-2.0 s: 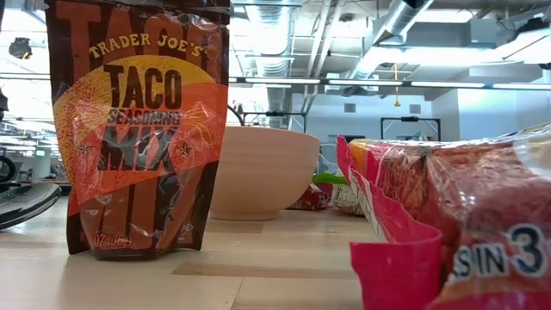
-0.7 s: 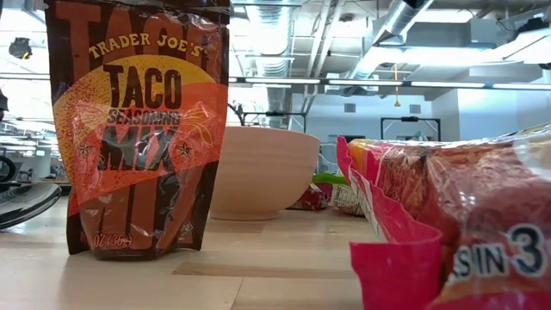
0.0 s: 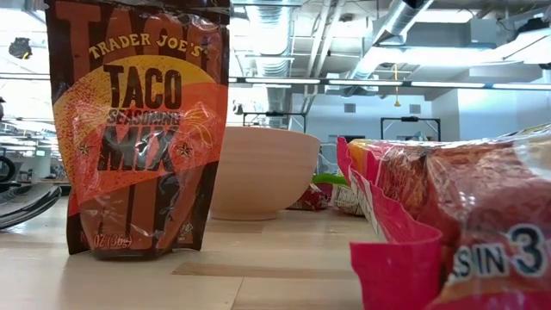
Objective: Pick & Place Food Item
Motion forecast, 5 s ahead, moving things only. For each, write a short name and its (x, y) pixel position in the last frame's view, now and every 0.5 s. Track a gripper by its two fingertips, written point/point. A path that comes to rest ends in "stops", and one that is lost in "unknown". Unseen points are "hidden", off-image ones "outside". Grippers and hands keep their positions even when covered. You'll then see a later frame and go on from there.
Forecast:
robot's left gripper: (195, 116)/(197, 116) (175, 112)/(176, 112) (165, 130)/(167, 130) (151, 157)/(153, 157) (149, 165)/(151, 165) (147, 165)/(152, 165) (146, 166)/(152, 165) (147, 163)/(153, 162) (155, 136)/(161, 133) (174, 98)/(177, 93) (191, 71)/(193, 63)

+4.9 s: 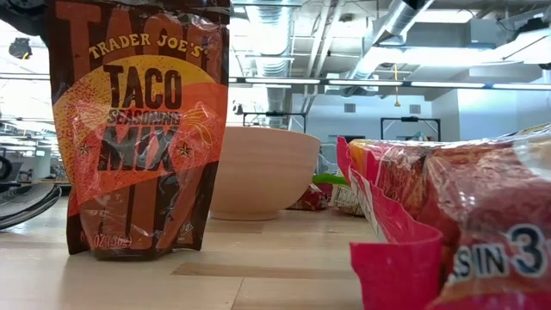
robot's left gripper: (189, 75)/(191, 68) (187, 48)/(186, 36) (160, 13)/outside (170, 24)/(168, 8) (189, 40)/(190, 31) (190, 39)/(191, 30) stops
robot's right gripper: outside outside outside outside outside outside (397, 26)/(397, 26) (441, 36)/(441, 37) (437, 57)/(437, 57) (407, 92)/(407, 92) (390, 127)/(390, 127)

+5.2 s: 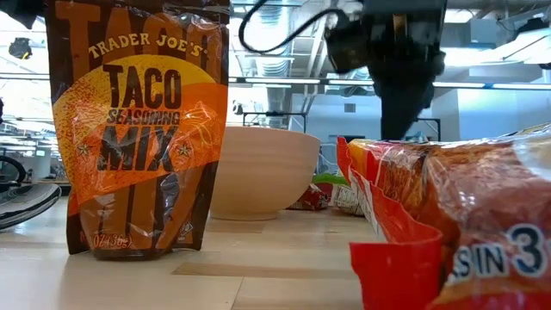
robot's right gripper: (388, 148)/(388, 148) (370, 151)/(370, 151) (369, 147)/(369, 152) (374, 144)/(371, 150) (374, 143)/(371, 148) (394, 186)/(390, 184) (395, 186)/(392, 182) (391, 185)/(390, 183) (386, 175)/(386, 175) (387, 165)/(387, 167) (370, 160)/(372, 164)

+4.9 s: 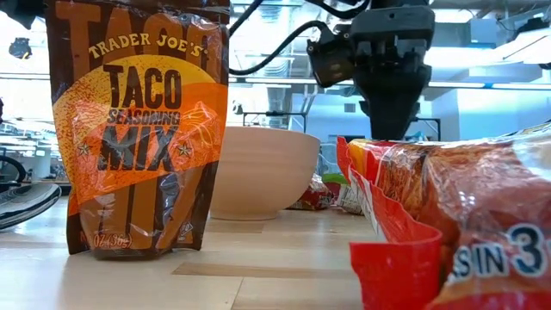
green and pink food packet: (374, 192) (374, 192) (374, 192) (374, 192) (374, 192) (378, 190) (382, 188) (383, 187) (381, 187) (377, 176) (366, 150)
robot's right gripper: (377, 163)/(378, 166) (366, 158)/(368, 163) (409, 159)/(404, 157) (400, 161)/(398, 158) (398, 164)/(391, 156) (408, 184)/(403, 175) (407, 189)/(402, 181) (410, 197)/(407, 191) (403, 194)/(403, 193) (396, 182)/(396, 182) (381, 131)/(381, 131)

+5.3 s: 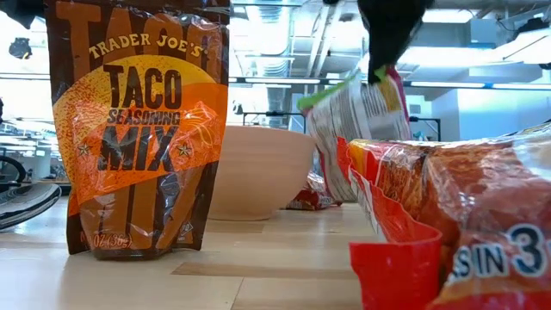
green and pink food packet: (359, 134) (366, 96) (320, 58) (331, 72) (342, 87) (352, 99) (358, 106) (363, 115) (375, 133) (381, 152) (381, 157)
robot's right gripper: (373, 88)/(373, 88) (367, 45)/(367, 45) (326, 19)/(326, 19) (322, 43)/(322, 43) (341, 64)/(341, 64) (349, 71)/(349, 71) (349, 72)/(349, 72) (353, 81)/(353, 81) (368, 103)/(368, 103) (380, 125)/(380, 125) (383, 130)/(383, 130)

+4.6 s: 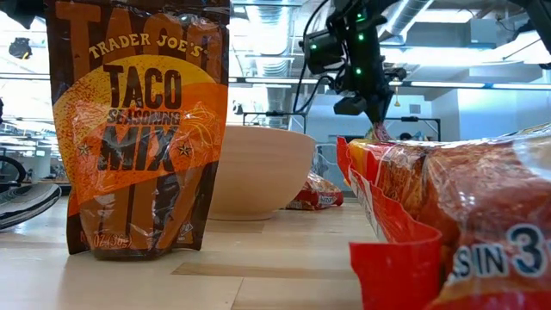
green and pink food packet: (381, 155) (381, 158) (380, 160) (379, 164) (377, 177) stops
robot's right gripper: (379, 126)/(379, 126) (383, 130)/(383, 130) (382, 132)/(386, 128) (382, 121)/(389, 114) (383, 101)/(392, 97) (369, 84)/(373, 84) (309, 34)/(309, 34) (307, 29)/(307, 30) (315, 12)/(315, 12) outside outside

